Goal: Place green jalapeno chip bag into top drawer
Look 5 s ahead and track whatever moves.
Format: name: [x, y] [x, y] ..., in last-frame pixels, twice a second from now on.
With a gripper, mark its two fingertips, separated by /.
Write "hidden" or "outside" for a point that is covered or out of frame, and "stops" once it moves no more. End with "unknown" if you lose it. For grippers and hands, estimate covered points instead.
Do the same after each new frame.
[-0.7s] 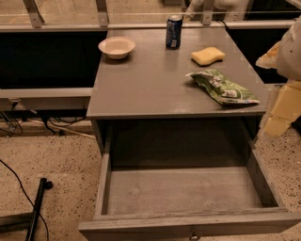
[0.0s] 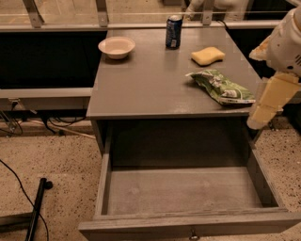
green jalapeno chip bag: [222, 88] [222, 88] [222, 88] [220, 88] [216, 90] [213, 101] [209, 113] [203, 147] [207, 170] [198, 169] [194, 170]
robot gripper with yellow fingers: [253, 126]/[250, 56] [233, 111]/[238, 54] [221, 106]/[228, 68] [216, 102]/[220, 84] [218, 90]/[219, 86] [220, 102]/[220, 97] [222, 114]/[221, 108] [220, 153]/[220, 146] [220, 169]/[219, 164] [212, 170]/[210, 164] [208, 170]/[206, 165]

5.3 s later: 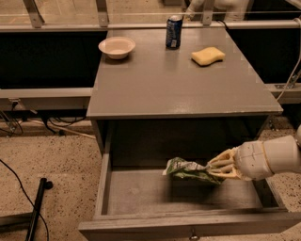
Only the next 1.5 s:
green jalapeno chip bag: [193, 171] [195, 181] [197, 190] [197, 190]
robot gripper with yellow fingers: [207, 171]/[206, 165] [209, 181]/[205, 158] [223, 202]/[206, 144] [234, 212]/[208, 138]

